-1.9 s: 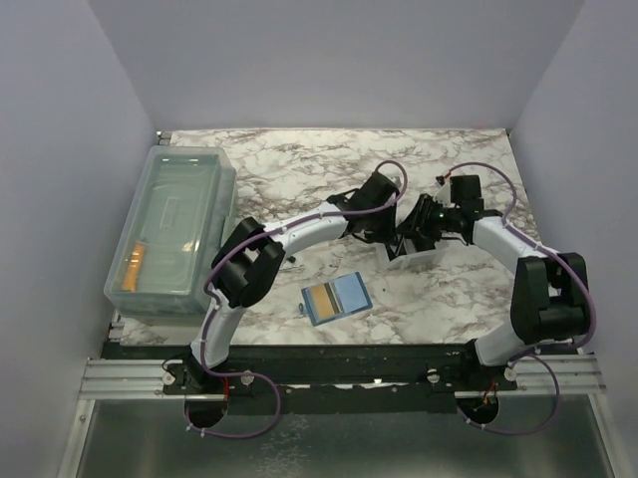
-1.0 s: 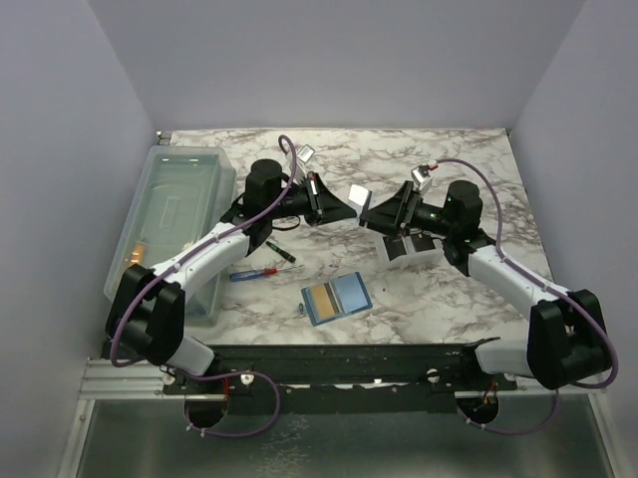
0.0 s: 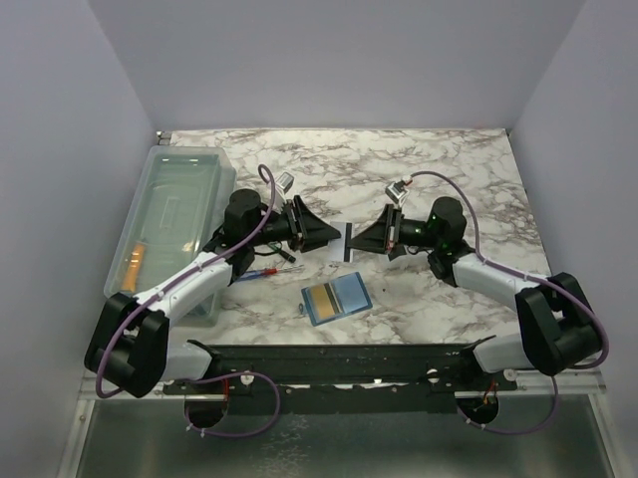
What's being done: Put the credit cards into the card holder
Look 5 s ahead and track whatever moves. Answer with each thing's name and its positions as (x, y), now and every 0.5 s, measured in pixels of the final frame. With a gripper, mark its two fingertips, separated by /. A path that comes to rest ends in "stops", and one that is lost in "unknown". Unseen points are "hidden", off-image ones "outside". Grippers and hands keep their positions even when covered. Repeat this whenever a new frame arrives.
silver card with black stripe: (340, 242) (332, 278) (331, 303) (334, 305) (335, 303) (335, 298) stops
robot's left gripper: (336, 237)/(339, 232) (325, 264)/(325, 264) (325, 305)/(325, 305) (331, 301)/(331, 301) (332, 298)/(332, 298) (332, 292)/(332, 292) stops
robot's right gripper: (348, 244)/(348, 244) (345, 256)/(348, 258) (351, 291)/(351, 291) (350, 291)/(350, 291) (350, 290)/(350, 290) (355, 288)/(358, 289) (357, 292)/(364, 293) (365, 295)/(367, 296) stops

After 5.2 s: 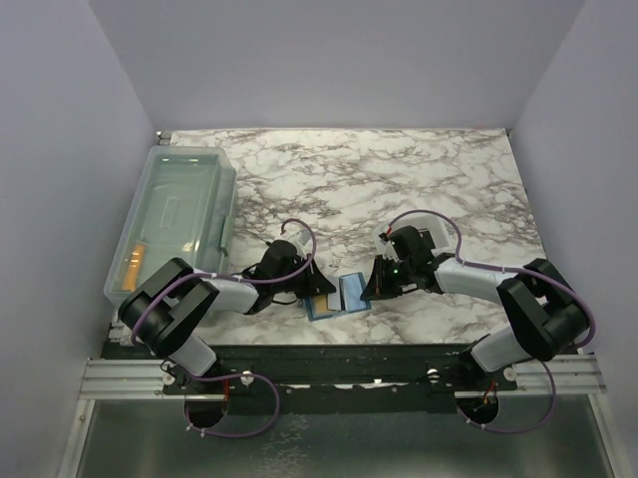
blue card holder: (337, 297) (337, 296) (335, 296) (332, 296) (326, 298) (319, 300) stops
silver card with black stripe: (337, 294) (339, 294) (337, 295) (333, 296) (326, 298) (318, 300) (314, 301) (311, 301) (314, 284) (316, 271) (323, 267)
robot's left gripper: (334, 288)/(334, 288) (336, 288)/(337, 287) (343, 293)/(355, 290) (334, 295)/(356, 292) (326, 298)/(348, 295) (320, 297)/(343, 294) (319, 297)/(339, 291) (317, 297)/(329, 293) (316, 294)/(316, 294) (327, 269)/(327, 269) (327, 270)/(329, 270)
robot's right gripper: (362, 298)/(362, 298) (362, 298)/(362, 298) (361, 299)/(361, 299) (361, 300)/(361, 300) (361, 301)/(361, 301) (349, 294)/(350, 294) (341, 299)/(341, 299) (340, 299)/(340, 299) (340, 296)/(340, 296) (330, 272)/(336, 275) (330, 267)/(330, 267)

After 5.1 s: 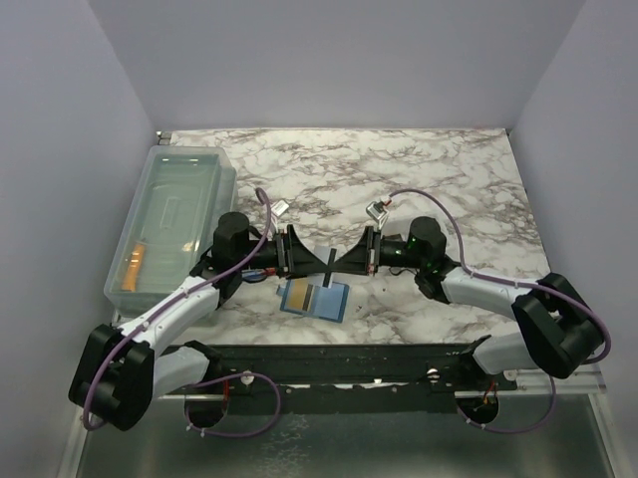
blue card holder: (315, 300) (315, 300) (315, 300) (312, 298) (315, 289) stops
silver card with black stripe: (324, 267) (325, 267) (308, 273) (302, 290) (306, 288) (310, 287) (310, 286) (312, 285) (313, 283) (318, 282) (322, 283)
robot's left gripper: (323, 271)/(328, 267) (318, 262)/(319, 261) (303, 269)/(303, 269) (296, 282)/(296, 282) (301, 285)/(301, 285) (304, 283)/(304, 283) (304, 282)/(304, 282) (305, 283)/(305, 283) (305, 283)/(305, 282) (312, 282)/(312, 282) (308, 287)/(317, 278)
robot's right gripper: (331, 267)/(331, 267) (333, 269)/(333, 269) (325, 281)/(330, 282) (324, 320)/(324, 320) (340, 298)/(340, 298) (343, 285)/(343, 285) (339, 276)/(339, 276) (337, 277)/(337, 277) (336, 277)/(336, 277) (335, 278)/(335, 278) (337, 282)/(337, 282)

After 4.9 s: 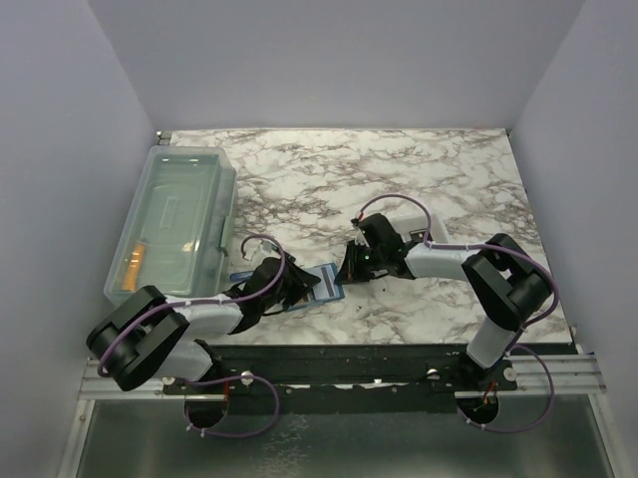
silver card with black stripe: (321, 283) (324, 282) (326, 283) (326, 284) (326, 284) (326, 284) (326, 284) (324, 284) (317, 284) (303, 284) (301, 284)
small black and green screwdriver: (281, 251) hidden hidden (289, 237) (290, 236) (290, 233) stops
robot's left gripper: (311, 285)/(318, 278) (316, 283)/(322, 277) (309, 284)/(322, 276) (319, 283)/(320, 282) (320, 282)/(320, 282) (319, 284)/(319, 284) (318, 284)/(318, 284) (311, 275)/(315, 272) (290, 254)/(297, 251) (286, 259)/(297, 255) (291, 269)/(312, 261)
robot's right gripper: (336, 281)/(336, 281) (337, 282)/(337, 282) (338, 280)/(341, 280) (337, 277)/(342, 279) (335, 280)/(341, 282) (334, 283)/(339, 285) (332, 282)/(336, 283) (321, 276)/(326, 278) (307, 277)/(316, 280) (293, 277)/(306, 281) (340, 243)/(361, 246)

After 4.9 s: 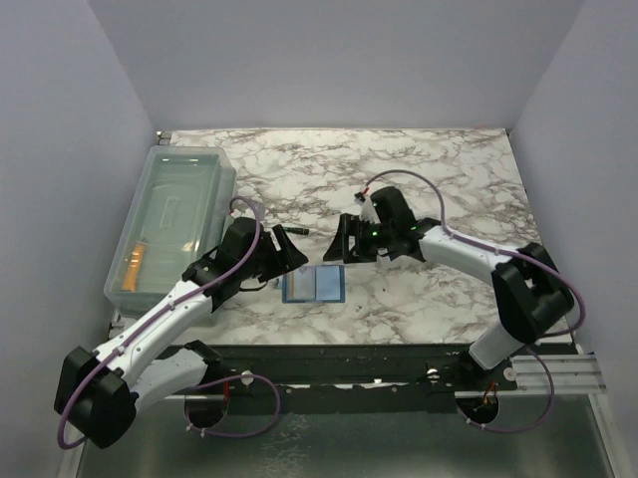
small black and green screwdriver: (291, 230) (296, 231) (302, 231) (308, 230) (314, 231) (320, 234) stops
robot's left gripper: (287, 267)/(307, 259) (319, 255)/(341, 251) (337, 238)/(358, 235) (357, 235)/(372, 230) (359, 243)/(372, 238) (365, 251)/(374, 247) (371, 250)/(379, 246) stops
robot's right gripper: (325, 258)/(343, 261) (398, 223)/(422, 229) (400, 235)/(424, 239) (391, 237)/(408, 241) (389, 243)/(400, 246) (389, 241)/(393, 242) (384, 243)/(390, 245) (387, 244)/(388, 245) (389, 243)/(390, 243) (389, 244)/(392, 246) (389, 242)/(401, 246)

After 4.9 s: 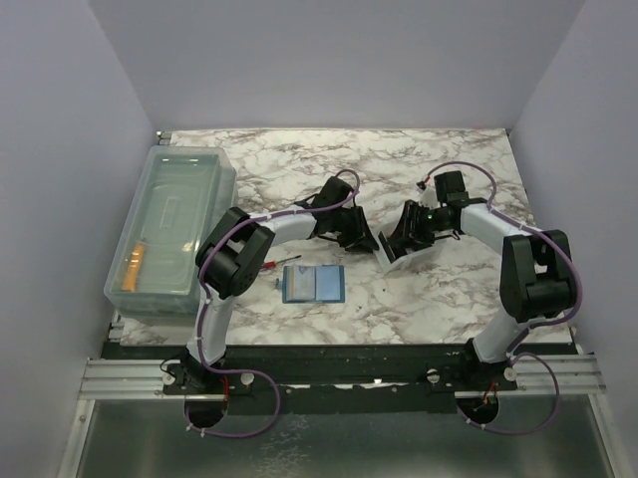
robot's right gripper: (390, 242)/(400, 246) (388, 241)/(405, 247) (401, 243)/(401, 243) (387, 240)/(398, 244) (390, 241)/(393, 242) (384, 241)/(395, 245) (388, 243)/(394, 245) (399, 241)/(402, 242) (386, 239)/(406, 244) (385, 231)/(402, 235) (377, 240)/(386, 242)

